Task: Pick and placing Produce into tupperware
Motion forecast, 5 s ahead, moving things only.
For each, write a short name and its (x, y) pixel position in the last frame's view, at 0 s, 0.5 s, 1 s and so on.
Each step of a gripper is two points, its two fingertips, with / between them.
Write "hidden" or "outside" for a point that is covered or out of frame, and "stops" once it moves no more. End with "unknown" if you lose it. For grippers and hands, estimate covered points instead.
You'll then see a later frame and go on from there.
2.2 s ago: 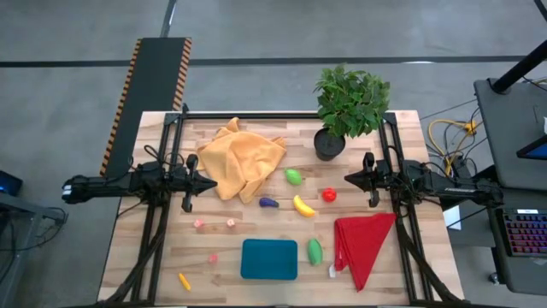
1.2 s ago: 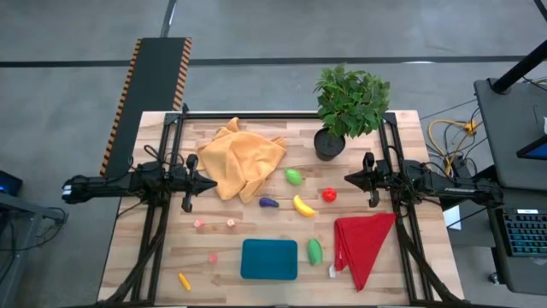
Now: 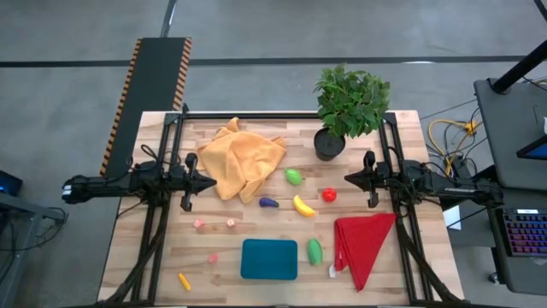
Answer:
robot's right gripper: (344, 178)/(344, 178) (348, 175)/(348, 175) (357, 186)/(353, 173) (338, 195)/(334, 181) (332, 195)/(332, 182) (336, 202)/(338, 189) (330, 205)/(333, 192) (327, 205)/(333, 188) (328, 203)/(334, 185) stops

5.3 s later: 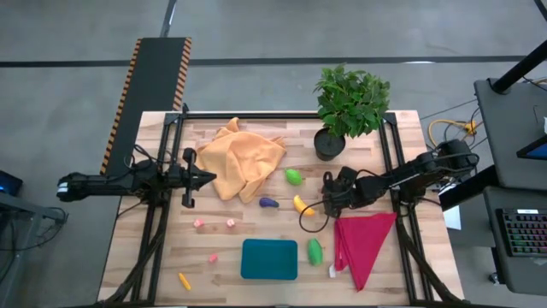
red toy tomato: hidden hidden hidden hidden hidden (297, 230) (284, 249) (280, 253) (283, 253) stops
robot's right gripper: (326, 199)/(333, 183) (326, 197)/(332, 185) (326, 197)/(331, 185) (321, 202)/(325, 190) (309, 218)/(308, 205) (301, 246)/(296, 230) (284, 259)/(280, 243) (279, 262)/(276, 247) (288, 258)/(286, 243) stops

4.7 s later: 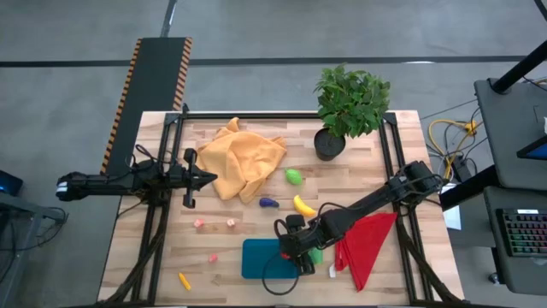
robot's right gripper: (289, 259)/(286, 244) (288, 261)/(284, 243) (281, 244)/(278, 226) (294, 219)/(295, 204) (295, 235)/(291, 221) (311, 210)/(313, 198) (303, 218)/(307, 199) (300, 212)/(304, 195) (301, 215)/(305, 199) stops

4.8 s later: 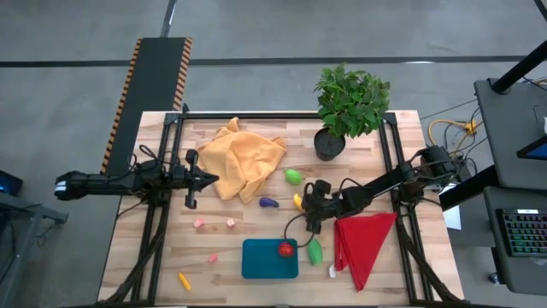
yellow toy banana: (303, 205) (303, 205) (293, 204) (279, 210) (278, 227) (275, 236) (272, 246) (266, 248) (264, 248) (265, 251) (265, 257)
robot's right gripper: (302, 213)/(305, 200) (302, 211)/(304, 202) (297, 210)/(299, 203) (281, 217)/(282, 209) (281, 234)/(280, 225) (284, 243)/(284, 234) (277, 252)/(276, 243) (269, 252)/(268, 243) stops

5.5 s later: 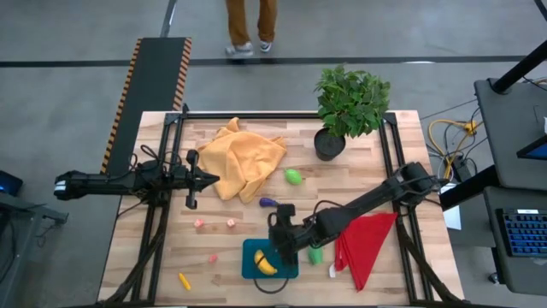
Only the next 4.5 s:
robot's right gripper: (271, 241)/(271, 229) (268, 215)/(268, 203) (270, 214)/(271, 202) (275, 199)/(281, 180) (281, 190)/(290, 173) (287, 187)/(296, 171) stops

